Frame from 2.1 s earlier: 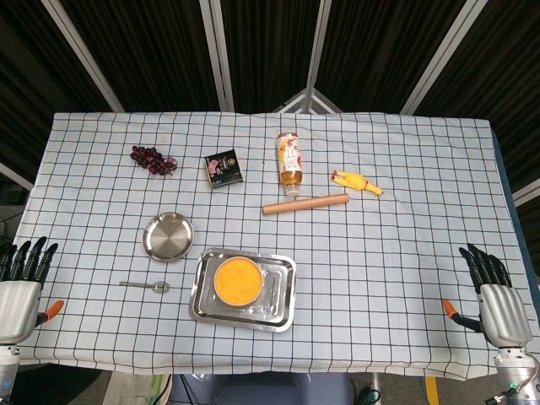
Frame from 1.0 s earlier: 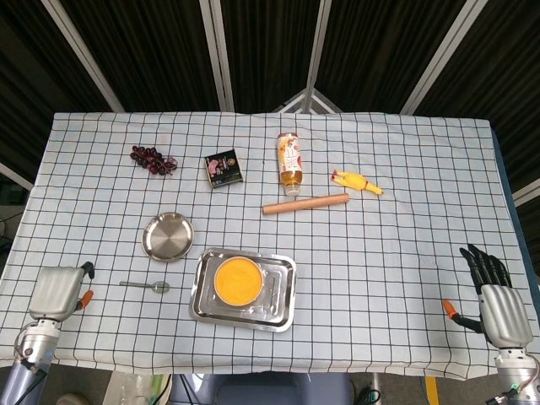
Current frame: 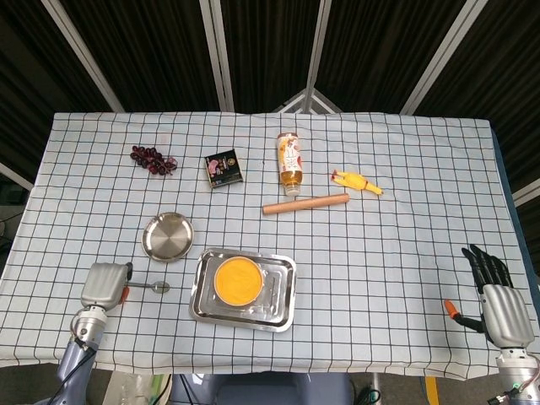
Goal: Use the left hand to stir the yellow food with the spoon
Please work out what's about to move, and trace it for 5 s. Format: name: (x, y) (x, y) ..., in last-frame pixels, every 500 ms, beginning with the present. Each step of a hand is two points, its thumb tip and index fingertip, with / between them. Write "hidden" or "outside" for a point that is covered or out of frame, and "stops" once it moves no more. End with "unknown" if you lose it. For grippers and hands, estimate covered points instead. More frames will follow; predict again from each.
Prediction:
metal spoon: (146, 286) (146, 286) (146, 287) (146, 287) (149, 276) (157, 255) (186, 243) hidden (229, 252) (235, 256) (239, 266)
left hand: (127, 287)/(128, 280) (130, 287)/(131, 280) (131, 287)/(132, 282) (132, 285)/(132, 281) (133, 274)/(134, 268) (139, 251)/(143, 246) (178, 239)/(184, 235) (211, 244)/(218, 241) (221, 241)/(226, 244) (234, 242)/(232, 254) (241, 253)/(236, 269)

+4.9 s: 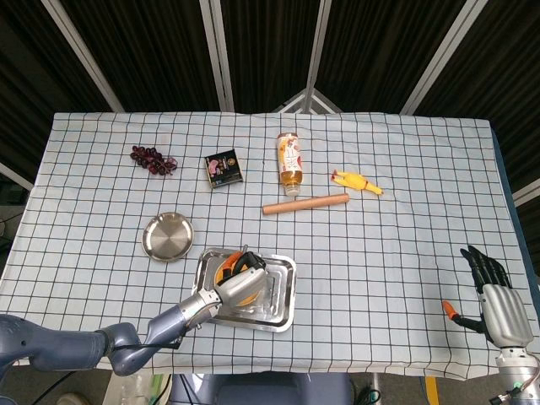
left hand: (240, 252)/(236, 268) (241, 255)/(235, 272) (232, 245)/(228, 260) (231, 243)/(227, 257) (238, 250)/(233, 265) (238, 254)/(233, 270) (238, 254)/(232, 270) (242, 258)/(236, 274) (237, 255)/(231, 270) (227, 248)/(224, 263) (238, 255)/(232, 269)

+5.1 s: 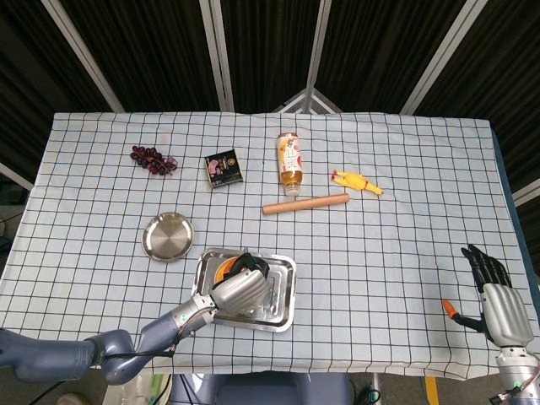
metal spoon: (240, 269) (239, 269) (233, 261) (231, 258) (231, 259) (230, 258) (228, 253) (233, 261) (241, 267) (242, 268) (238, 265)
left hand: (240, 256)/(234, 271) (240, 257)/(234, 273) (232, 249)/(228, 264) (226, 248)/(223, 260) (227, 247)/(223, 261) (228, 244)/(224, 261) (225, 239)/(222, 255) (234, 248)/(229, 265) (244, 255)/(239, 272) (244, 254)/(238, 272) (239, 250)/(233, 268)

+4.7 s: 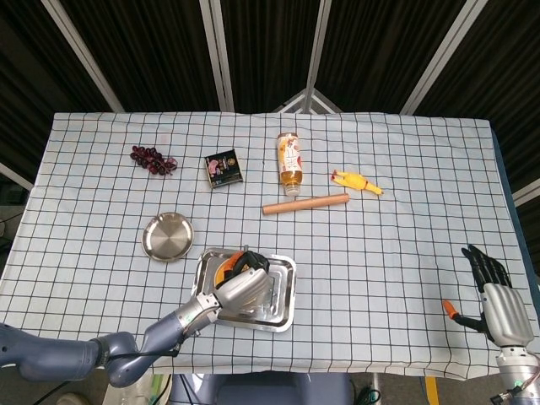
metal spoon: (240, 267) (236, 263) (238, 273) (235, 272) (230, 262) (189, 239) (149, 236) (151, 233) (153, 233) stops
left hand: (241, 252)/(235, 270) (238, 249)/(231, 267) (243, 261)/(237, 281) (241, 259)/(235, 280) (230, 249)/(226, 269) (178, 227)/(184, 225) (138, 230)/(143, 224) (140, 232)/(145, 226) (141, 235)/(146, 228) (125, 249)/(131, 223) (101, 267)/(108, 213)

